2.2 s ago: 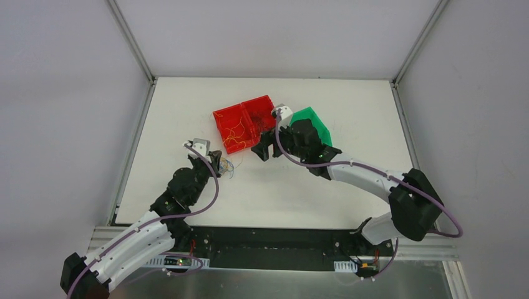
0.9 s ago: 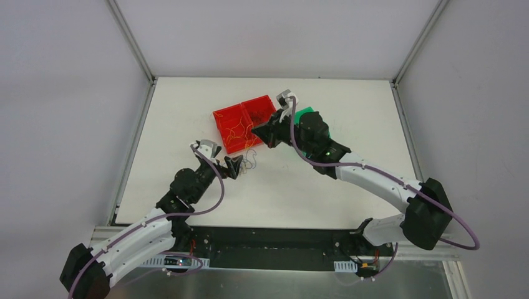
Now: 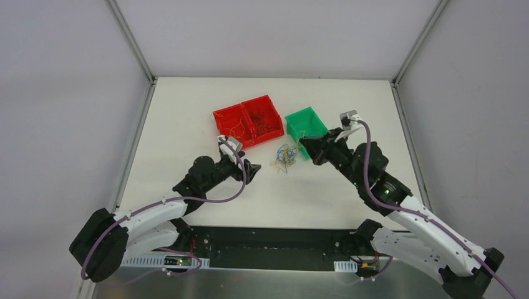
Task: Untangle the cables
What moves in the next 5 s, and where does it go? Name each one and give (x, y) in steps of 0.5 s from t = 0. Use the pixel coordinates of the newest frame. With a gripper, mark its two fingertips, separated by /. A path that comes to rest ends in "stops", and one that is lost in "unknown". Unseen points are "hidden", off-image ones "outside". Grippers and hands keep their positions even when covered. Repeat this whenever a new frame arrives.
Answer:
yellow cable: (288, 154) (301, 166) (303, 164) (305, 163) (309, 158) (320, 146) (347, 153) (329, 159) (296, 144) (262, 124) (253, 117)
yellow cable: (283, 160) (292, 177) (295, 176) (297, 175) (292, 170) (262, 151) (218, 159) (213, 157) (205, 159) stops
blue cable: (285, 155) (294, 172) (295, 173) (295, 171) (289, 167) (260, 149) (211, 148) (208, 147) stops
robot's left gripper: (246, 152)/(261, 164) (257, 153)/(271, 164) (288, 158)/(297, 173) (291, 162)/(296, 171) (285, 167)/(285, 167) (235, 137)/(235, 137) (196, 139)/(196, 139) stops
robot's right gripper: (301, 138)/(301, 138) (315, 134)/(315, 134) (315, 134)/(315, 134) (318, 133)/(318, 133) (331, 132)/(331, 132) (367, 133)/(367, 133) (386, 139)/(386, 139) (348, 128)/(348, 128) (300, 117)/(300, 117) (261, 101)/(261, 101) (240, 84)/(240, 84)

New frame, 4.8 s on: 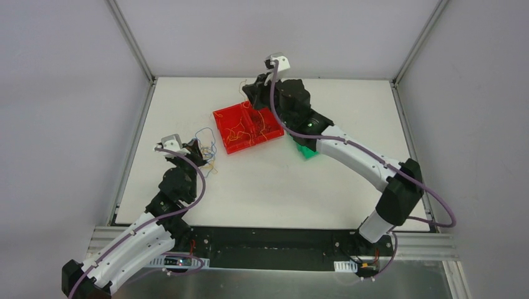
yellow cable: (255, 117) (247, 116) (237, 101) (220, 106) (233, 125) stops
robot's right gripper: (244, 87)/(244, 87) (231, 80)/(231, 80) (222, 60)/(222, 60) (208, 84)/(208, 84) (228, 122)/(228, 122) (252, 104)/(252, 104) (238, 113)/(238, 113) (238, 128)/(238, 128) (238, 130)/(242, 129) (232, 127)/(238, 124) (229, 117)/(240, 113)

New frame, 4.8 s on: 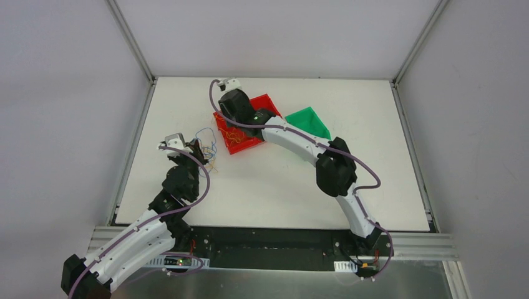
yellow cable: (209, 160) (219, 158) (232, 160) (251, 171) (254, 176) (261, 172) (272, 166) (275, 165) (275, 166) (275, 168) (266, 149)
blue cable: (207, 149) (218, 151) (233, 155) (254, 166) (256, 172) (263, 170) (276, 162) (278, 161) (279, 162) (280, 162) (307, 150)
robot's left gripper: (195, 138)/(195, 138) (200, 137)/(200, 137) (227, 140)/(227, 140) (255, 149)/(255, 149) (259, 151)/(259, 151) (236, 136)/(254, 149) (240, 140)/(257, 150) (249, 139)/(264, 151) (257, 143)/(272, 150) (274, 155)/(274, 155) (230, 141)/(230, 141)
robot's right gripper: (229, 116)/(239, 113) (233, 127)/(245, 122) (258, 143)/(272, 137) (262, 157)/(278, 148) (252, 170)/(262, 162) (263, 159)/(263, 159) (281, 148)/(281, 148) (283, 149)/(283, 149) (283, 149)/(283, 149) (283, 149)/(283, 149) (331, 131)/(331, 131)

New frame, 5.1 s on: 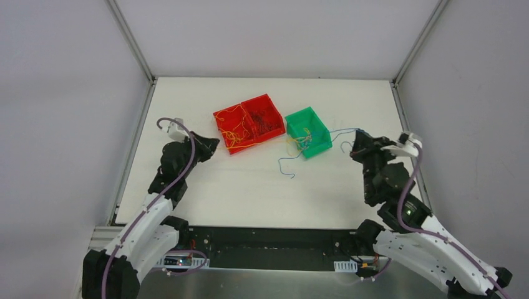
yellow cable: (263, 143) (258, 150) (258, 152) (258, 162) (258, 163) (258, 163) (246, 161) (209, 163) (207, 157) (231, 153) (234, 125)
blue cable: (315, 146) (362, 154) (341, 157) (298, 169) (295, 169) (291, 170) (336, 159) (406, 148) (361, 154) (358, 153) (356, 151)
robot's left gripper: (217, 138)/(217, 138) (188, 147)/(188, 147) (186, 151)/(186, 151) (213, 136)/(213, 136) (214, 135)/(214, 135) (210, 137)/(210, 137) (189, 143)/(189, 143) (176, 154)/(176, 154) (199, 140)/(199, 140) (216, 118)/(216, 118) (221, 78)/(221, 78)
robot's right gripper: (359, 130)/(359, 130) (399, 143)/(399, 143) (384, 135)/(389, 143) (318, 132)/(341, 136) (292, 159)/(313, 158) (292, 172)/(302, 172) (349, 145)/(349, 145) (408, 149)/(408, 149) (370, 147)/(370, 147) stops

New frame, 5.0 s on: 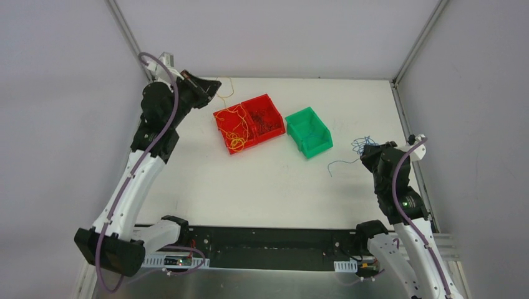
blue cable: (356, 151) (356, 151) (356, 151) (356, 151) (356, 151) (353, 151) (334, 146) (320, 126) (318, 121) (315, 132) (313, 138)
robot's left gripper: (220, 80)/(220, 80) (221, 69)/(221, 69) (226, 96)/(226, 96) (227, 118)/(227, 118) (234, 128)/(234, 128) (228, 119)/(240, 117) (228, 135)/(247, 130) (231, 143)/(250, 140) (231, 139)/(250, 137) (226, 138)/(245, 136) (226, 138)/(245, 136)
robot's right gripper: (367, 146)/(367, 146) (366, 146)/(366, 146) (366, 146)/(366, 146) (365, 146)/(365, 146) (365, 146)/(365, 146) (363, 146)/(363, 146) (338, 141)/(338, 141) (325, 120)/(325, 120) (318, 115)/(318, 115) (312, 134)/(312, 134) (310, 136)/(310, 136)

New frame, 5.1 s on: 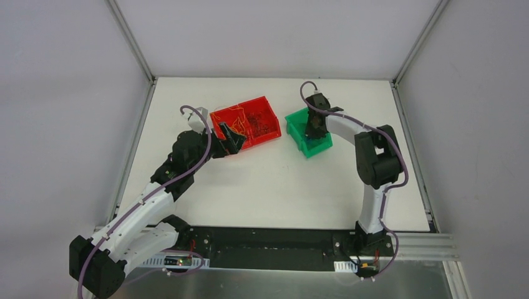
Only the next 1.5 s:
robot's left gripper: (226, 138)/(245, 136) (225, 138)/(245, 136) (203, 137)/(225, 132) (188, 139)/(209, 132)
robot's right gripper: (311, 137)/(311, 137) (309, 125)/(325, 128) (326, 130)/(348, 136) (349, 134)/(370, 139)

